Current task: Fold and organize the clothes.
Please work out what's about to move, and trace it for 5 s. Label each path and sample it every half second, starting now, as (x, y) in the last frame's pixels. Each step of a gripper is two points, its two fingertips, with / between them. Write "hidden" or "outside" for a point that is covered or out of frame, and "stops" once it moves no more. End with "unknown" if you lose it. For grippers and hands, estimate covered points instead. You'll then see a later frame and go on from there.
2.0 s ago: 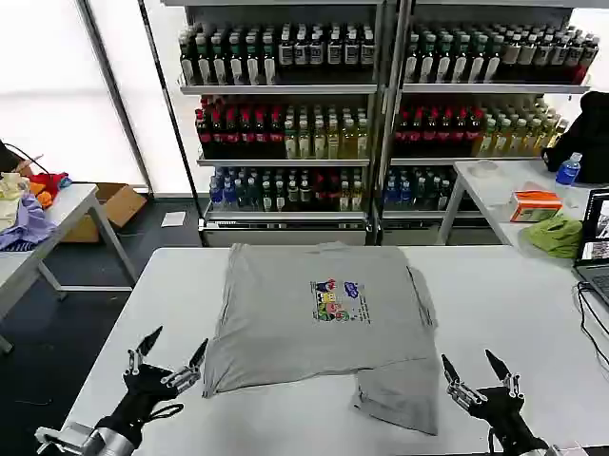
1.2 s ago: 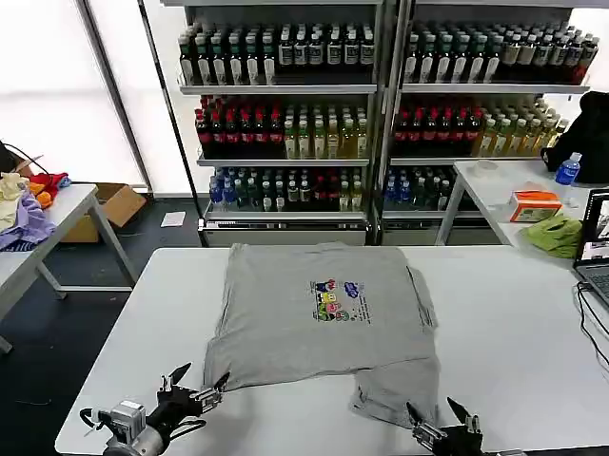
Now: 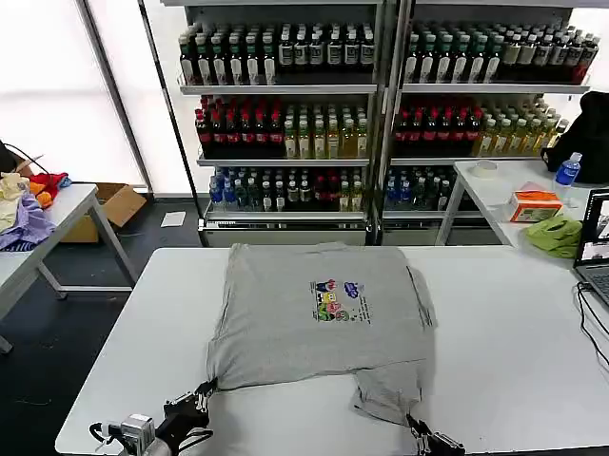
gray printed T-shirt: (324, 315) (323, 321) (318, 327) (319, 317) (319, 305) (318, 297) (318, 297) (318, 297) (318, 298) (319, 299) (316, 318)
robot's left gripper: (216, 377)/(216, 378) (211, 388)/(211, 388) (206, 376)/(207, 376) (220, 332)/(220, 332) (217, 299)/(218, 299) (194, 295)/(223, 301) (190, 314)/(220, 322) (197, 331)/(227, 337) (216, 338)/(217, 338) (214, 339)/(215, 339) (209, 352)/(209, 352)
robot's right gripper: (405, 411)/(405, 411) (405, 427)/(405, 427) (405, 386)/(405, 386) (415, 329)/(415, 329) (400, 294)/(400, 294) (376, 277)/(405, 276) (395, 312)/(427, 311) (400, 335)/(417, 334) (408, 340)/(408, 340) (411, 336)/(411, 336) (415, 344)/(415, 344)

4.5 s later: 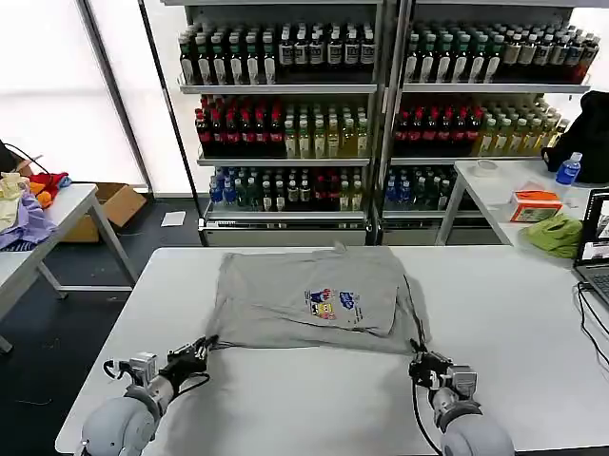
gray printed T-shirt: (319, 299) (316, 318) (313, 337) (309, 353) (304, 365) stops
robot's left gripper: (214, 339)/(215, 339) (209, 352)/(209, 352) (197, 381)/(198, 381) (153, 402)/(188, 412) (127, 376)/(165, 386) (159, 320)/(190, 332) (186, 299)/(211, 308) (196, 298)/(215, 304) (208, 301)/(208, 301) (207, 295)/(207, 295) (203, 285)/(204, 285)
robot's right gripper: (411, 336)/(411, 336) (415, 344)/(415, 344) (424, 389)/(424, 389) (402, 414)/(439, 409) (402, 364)/(437, 357) (375, 289)/(402, 281) (360, 262)/(385, 256) (359, 272)/(367, 270) (358, 274)/(358, 274) (356, 269)/(356, 269) (364, 259)/(364, 259)

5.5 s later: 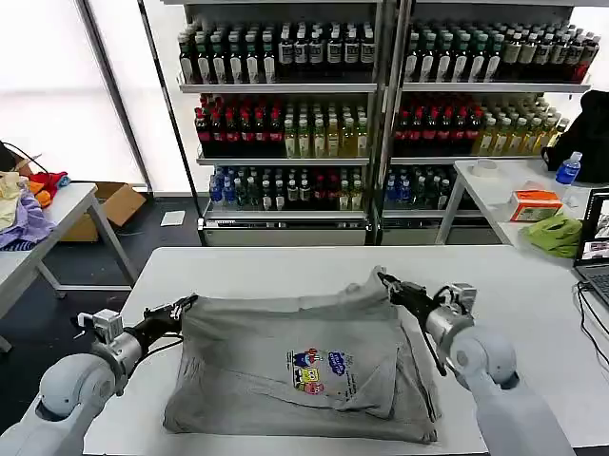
gray printed T-shirt: (302, 366) (301, 386) (305, 389) (305, 389) (305, 389) (305, 389) (307, 389) (260, 383) (199, 375) (217, 374) (231, 377)
robot's left gripper: (195, 302)/(195, 302) (184, 343)/(187, 344) (160, 355)/(193, 365) (152, 361)/(188, 364) (166, 367)/(203, 365) (193, 380)/(195, 380) (206, 385)/(207, 384) (173, 357)/(174, 357) (67, 342)/(69, 341) (162, 316)/(163, 316) (258, 350)/(259, 350)
robot's right gripper: (386, 284)/(386, 284) (400, 340)/(401, 340) (408, 340)/(440, 334) (452, 332)/(488, 325) (463, 338)/(499, 330) (460, 339)/(496, 331) (454, 341)/(489, 332) (460, 336)/(497, 329) (459, 334)/(496, 327) (461, 339)/(497, 332) (457, 345)/(493, 339)

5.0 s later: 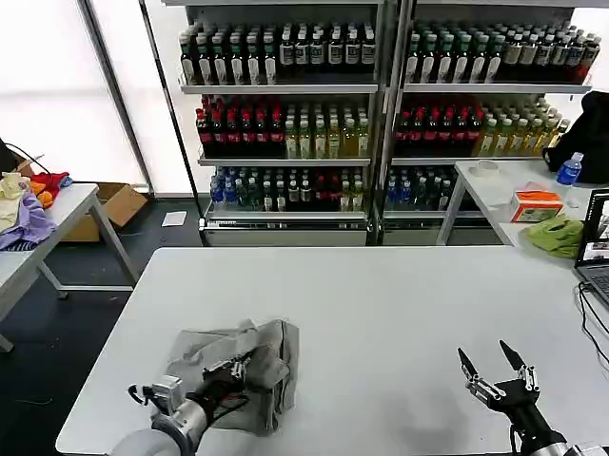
gray printed T-shirt: (231, 377) (239, 378) (242, 378) (242, 378) (242, 378) (242, 378) (227, 374) (158, 356) (129, 336) (243, 358) (295, 368)
robot's left gripper: (258, 350)/(259, 350) (268, 347)/(298, 351) (264, 340)/(295, 343) (179, 344)/(212, 341) (174, 367)/(207, 363) (205, 367)/(207, 367) (197, 355)/(198, 355) (108, 326)/(109, 325) (128, 294)/(129, 294) (299, 352)/(328, 352) (334, 322)/(364, 323)
robot's right gripper: (457, 345)/(493, 339) (445, 351)/(481, 344) (443, 351)/(478, 343) (439, 349)/(474, 341) (442, 350)/(477, 342) (443, 349)/(478, 342) (445, 348)/(481, 340) (445, 344)/(480, 337) (444, 347)/(480, 339) (436, 354)/(472, 347) (385, 354)/(417, 349)

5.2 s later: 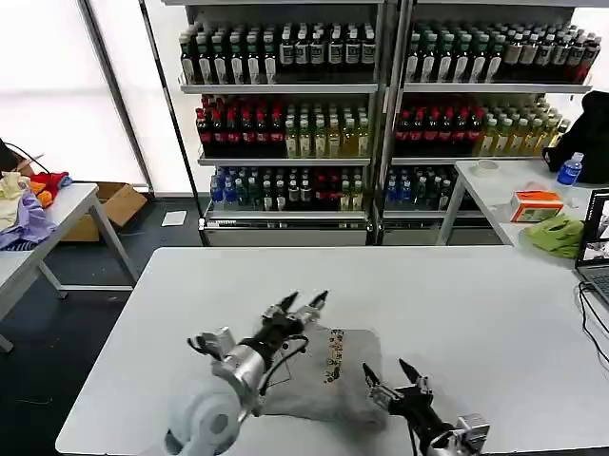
gray printed T-shirt: (315, 372) (311, 370) (329, 369) (343, 368) stops
robot's left gripper: (300, 293)/(329, 292) (221, 281)/(251, 277) (193, 284)/(224, 277) (178, 285)/(209, 277) (171, 284)/(203, 277) (172, 292)/(208, 289) (179, 289)/(215, 290) (177, 299)/(216, 303) (178, 299)/(219, 307) (167, 297)/(209, 306) (159, 300)/(201, 309)
robot's right gripper: (361, 362)/(393, 358) (356, 380)/(356, 380) (368, 360)/(368, 360) (380, 348)/(410, 343) (366, 321)/(398, 313) (321, 341)/(351, 330) (348, 322)/(381, 311) (432, 315)/(468, 309) (448, 314)/(486, 308) (453, 318)/(491, 314) (461, 319)/(500, 315)

